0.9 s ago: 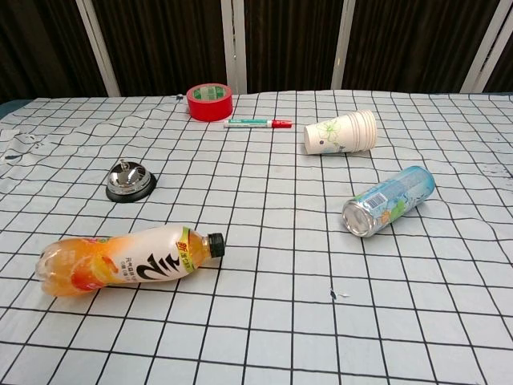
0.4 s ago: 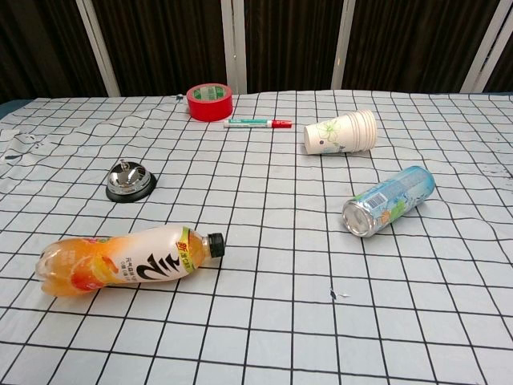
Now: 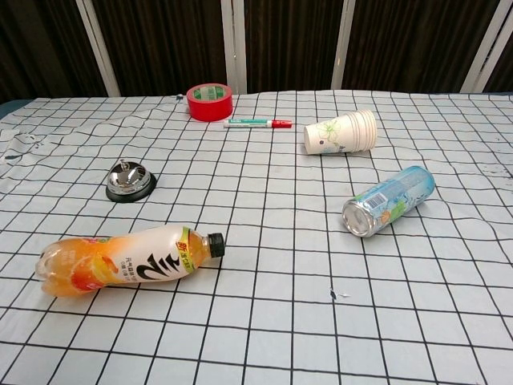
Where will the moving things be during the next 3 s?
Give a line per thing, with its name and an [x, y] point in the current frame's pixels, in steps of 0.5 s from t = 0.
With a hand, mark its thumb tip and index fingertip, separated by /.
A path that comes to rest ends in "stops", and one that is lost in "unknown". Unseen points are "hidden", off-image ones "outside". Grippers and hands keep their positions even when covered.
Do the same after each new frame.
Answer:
five-fingered robot hand: outside outside [65, 147]/[107, 117] [103, 166]/[139, 140] [128, 183]/[160, 160] [125, 176]/[157, 150] outside

